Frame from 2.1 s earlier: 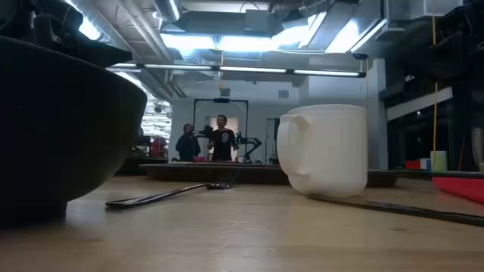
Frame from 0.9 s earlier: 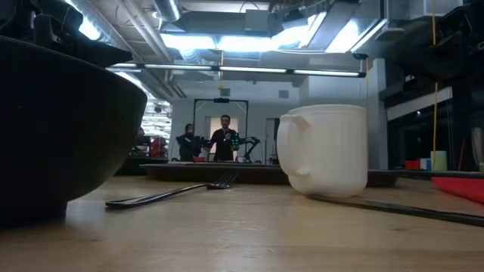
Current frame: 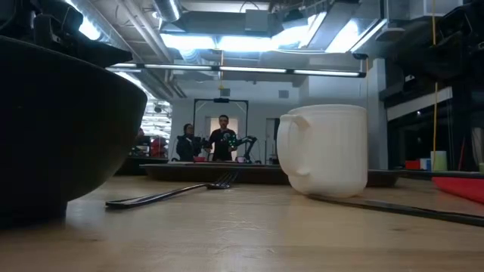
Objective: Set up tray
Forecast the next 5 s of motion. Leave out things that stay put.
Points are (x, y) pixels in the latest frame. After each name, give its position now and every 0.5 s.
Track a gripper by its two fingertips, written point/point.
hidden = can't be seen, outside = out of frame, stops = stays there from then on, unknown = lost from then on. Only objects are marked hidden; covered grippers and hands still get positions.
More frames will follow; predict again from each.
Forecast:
robot's left gripper: (132, 58)/(132, 58) (132, 58)/(132, 58) (132, 58)/(132, 58) (132, 58)/(132, 58) (132, 58)/(132, 58) (132, 58)/(132, 58) (145, 57)/(145, 57) (174, 43)/(174, 43) (175, 43)/(175, 43) (172, 37)/(171, 37) (171, 36)/(170, 36)
robot's right gripper: (398, 58)/(397, 59) (398, 58)/(397, 59) (398, 58)/(397, 59) (398, 58)/(397, 59) (393, 59)/(392, 60) (382, 66)/(381, 66) (370, 74)/(370, 74) (355, 53)/(355, 53) (337, 61)/(337, 62) (328, 54)/(327, 55) (329, 42)/(329, 42)

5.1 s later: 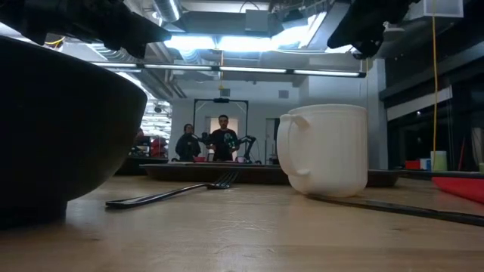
white mug: (325, 150) (325, 150) (325, 150) (325, 150) (325, 150) (325, 150) (325, 150) (326, 149) (320, 130) (300, 84) (284, 75)
robot's left gripper: (171, 36)/(170, 36) (171, 37)/(171, 37) (171, 38)/(171, 38) (170, 39)/(170, 39) (170, 39)/(170, 39) (170, 40)/(170, 40) (170, 40)/(170, 40) (170, 40)/(170, 40) (170, 41)/(170, 41) (169, 42)/(169, 42) (177, 44)/(175, 41)
robot's right gripper: (329, 42)/(329, 43) (338, 68)/(338, 69) (342, 73)/(343, 79) (341, 89)/(344, 98) (344, 107)/(346, 115) (340, 122)/(343, 128) (333, 124)/(337, 131) (331, 143)/(334, 145) (328, 139)/(328, 139) (307, 85)/(307, 85) (282, 81)/(283, 82)

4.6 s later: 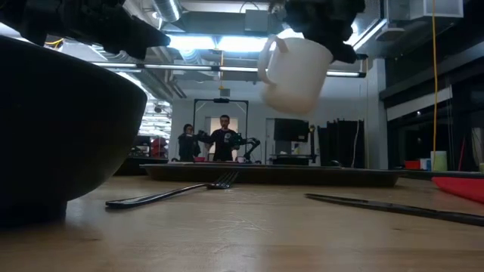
white mug: (296, 75) (282, 75) (268, 75) (256, 75) stops
robot's left gripper: (170, 41)/(170, 41) (178, 42)/(176, 38) (198, 50)/(199, 45) (230, 55)/(235, 53) (237, 54)/(244, 55) (230, 60)/(237, 62) (230, 61)/(236, 63) (229, 62)/(233, 64) stops
robot's right gripper: (302, 81)/(302, 81) (274, 78)/(274, 78) (268, 77)/(268, 77) (268, 77)/(268, 77) (267, 79)/(268, 80) (267, 79)/(267, 79) (267, 79)/(268, 80) (267, 79)/(268, 80) (268, 79)/(268, 80) (267, 79)/(268, 80) (267, 75)/(268, 76)

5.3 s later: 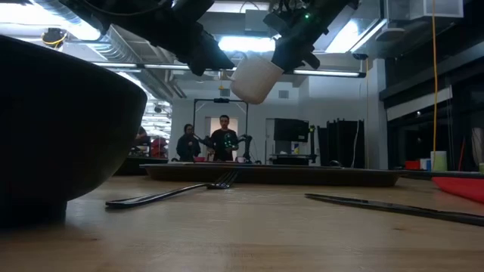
white mug: (255, 79) (253, 79) (246, 67) (231, 64) (218, 74) (213, 89) (213, 105) (213, 119) (212, 133) (212, 142) (213, 147)
robot's left gripper: (230, 63)/(231, 64) (229, 64)/(230, 65) (225, 52)/(226, 53) (201, 54)/(202, 53) (189, 68)/(190, 67) (191, 83)/(191, 82) (195, 103)/(195, 103) (201, 120)/(201, 120) (190, 130)/(190, 129) (189, 135)/(190, 134) (192, 139)/(193, 139)
robot's right gripper: (266, 76)/(268, 77) (266, 71)/(271, 75) (276, 39)/(282, 48) (278, 66)/(284, 71) (271, 77)/(272, 77) (274, 79)/(275, 79) (277, 84)/(277, 84) (276, 99)/(276, 99) (272, 99)/(272, 99) stops

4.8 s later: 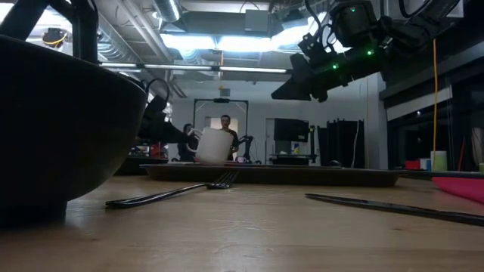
robot's left gripper: (192, 139)/(193, 139) (192, 143)/(192, 143) (190, 147)/(190, 147) (190, 149)/(191, 149) (196, 151)/(197, 151) (195, 152)/(196, 152) (193, 152)/(196, 151) (194, 151)/(196, 150) (196, 141)/(199, 140) (194, 115)/(196, 114) (176, 103)/(177, 103)

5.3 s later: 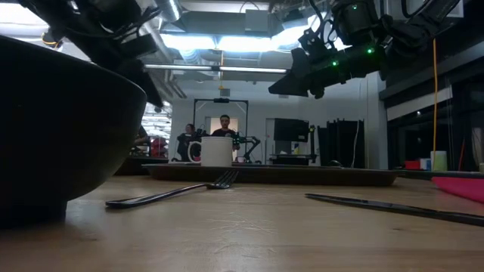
dark round plate: (112, 165) (112, 165) (112, 165) (112, 165) (112, 165) (112, 165) (111, 165) (105, 162) (111, 147) (133, 125) (154, 104)
robot's left gripper: (161, 105)/(161, 106) (139, 113)/(139, 113) (130, 119)/(130, 120) (107, 143)/(107, 146) (102, 153)/(101, 158) (96, 162)/(95, 169) (96, 164)/(96, 166) (96, 164)/(96, 164) (109, 143)/(109, 143) (123, 119)/(123, 119) (146, 98)/(146, 98)
robot's right gripper: (268, 90)/(269, 90) (268, 90)/(269, 91) (268, 91)/(269, 92) (269, 93)/(270, 93) (269, 93)/(270, 94) (269, 93)/(270, 94) (269, 93)/(270, 94) (269, 93)/(270, 94) (269, 93)/(270, 94) (268, 90)/(269, 91) (272, 67)/(272, 68)

